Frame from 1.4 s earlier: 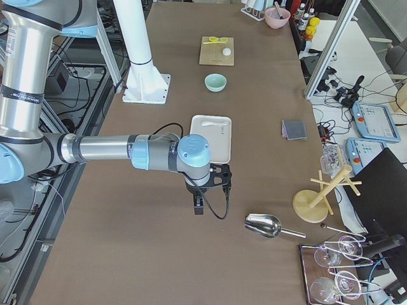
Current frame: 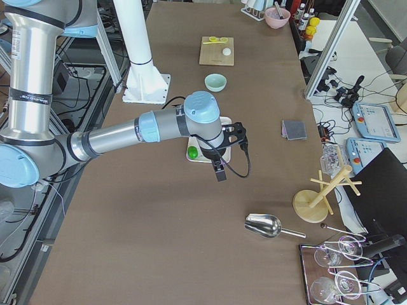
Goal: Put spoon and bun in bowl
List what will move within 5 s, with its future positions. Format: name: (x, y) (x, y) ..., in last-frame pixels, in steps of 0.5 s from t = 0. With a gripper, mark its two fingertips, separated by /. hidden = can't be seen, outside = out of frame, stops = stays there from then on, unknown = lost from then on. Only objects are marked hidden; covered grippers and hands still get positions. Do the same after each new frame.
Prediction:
robot's left gripper: outside outside outside outside (237, 8)/(233, 11) (240, 22)/(236, 26) (240, 24)/(236, 29) stops
robot's right gripper: (219, 154)/(226, 175) (226, 152)/(234, 172) (233, 137)/(237, 156) (234, 116)/(234, 131) (222, 106)/(221, 119) (216, 108)/(215, 120) (215, 116)/(215, 124) (214, 120)/(214, 127) stops

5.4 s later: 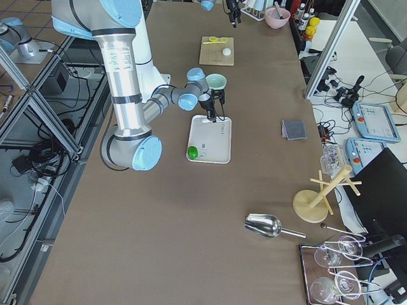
white spoon: (214, 119) (219, 97) (221, 81) (220, 81) (219, 83) stops
robot's left gripper: (239, 25)/(234, 29) (239, 25)/(234, 29) (238, 25)/(234, 29) (238, 26)/(234, 30) (238, 26)/(234, 30) (238, 27)/(233, 31) (234, 38)/(230, 43) (230, 46)/(226, 52) (228, 50)/(225, 55) (229, 54)/(228, 56) (230, 63)/(229, 64)
robot's right gripper: (216, 116)/(216, 119) (220, 95)/(219, 98) (224, 79)/(222, 82) (220, 80)/(218, 82) (218, 80)/(215, 84) (225, 73)/(219, 83) (236, 77)/(232, 87) (239, 86)/(239, 98) stops

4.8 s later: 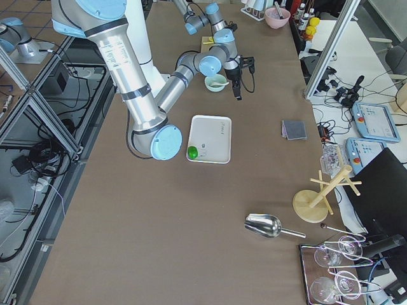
robot's left gripper: (232, 57)/(231, 58) (224, 71)/(223, 71) (217, 78)/(215, 79) (217, 75)/(212, 79) (219, 74)/(214, 77) (233, 57)/(229, 60) (240, 25)/(236, 28) outside outside outside outside
robot's right gripper: (239, 88)/(240, 100) (239, 88)/(239, 100) (239, 88)/(239, 100) (239, 88)/(239, 100) (239, 88)/(239, 100) (241, 94)/(242, 106) (245, 116)/(248, 130) (237, 151)/(244, 169) (220, 185)/(226, 205) (215, 189)/(219, 210) (213, 190)/(217, 211)

